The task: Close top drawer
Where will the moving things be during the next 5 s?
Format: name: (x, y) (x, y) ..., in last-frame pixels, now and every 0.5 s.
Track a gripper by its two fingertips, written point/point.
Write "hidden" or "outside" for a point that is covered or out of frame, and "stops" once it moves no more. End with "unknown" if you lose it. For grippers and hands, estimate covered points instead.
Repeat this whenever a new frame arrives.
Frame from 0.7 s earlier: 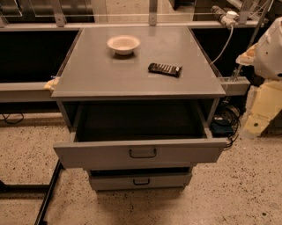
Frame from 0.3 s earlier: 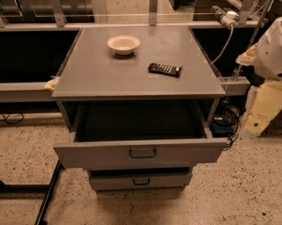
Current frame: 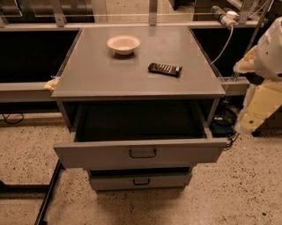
grey drawer with black handle: (141, 136) (141, 136) (141, 136) (141, 136) (141, 136) (141, 136) (141, 136) (141, 135) (141, 131) (140, 127) (140, 125)
robot gripper with yellow fingers: (234, 69)/(240, 131) (218, 116)/(220, 139) (198, 144)/(200, 151) (184, 156)/(186, 160) (183, 156)/(184, 160) (179, 153)/(181, 157) (177, 150)/(179, 154) (177, 146)/(178, 150) (178, 141)/(178, 145) (178, 135)/(179, 139) (177, 129)/(178, 133)

